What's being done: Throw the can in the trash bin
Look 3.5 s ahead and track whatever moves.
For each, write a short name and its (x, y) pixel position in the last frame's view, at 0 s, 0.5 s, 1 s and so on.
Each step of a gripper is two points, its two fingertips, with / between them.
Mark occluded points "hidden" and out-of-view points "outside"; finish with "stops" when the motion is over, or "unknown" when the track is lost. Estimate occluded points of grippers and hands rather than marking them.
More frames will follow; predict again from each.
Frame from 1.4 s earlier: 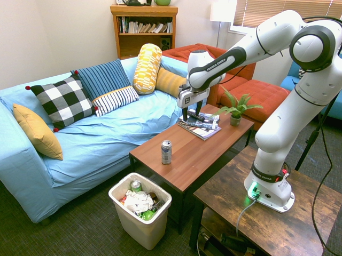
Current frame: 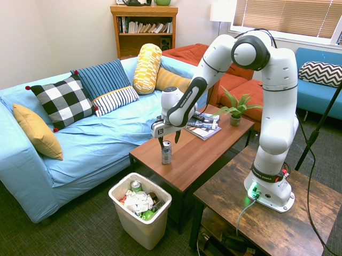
silver drink can: (166, 153) (166, 153) (166, 153) (165, 153) (152, 167) (135, 185) (134, 187) (135, 196)
robot gripper: (162, 149)/(176, 143) (160, 154)/(173, 149) (160, 156)/(173, 150) (161, 154)/(170, 150) (148, 169)/(156, 164) (131, 187)/(139, 182) (129, 190)/(137, 184) (127, 189)/(137, 181)

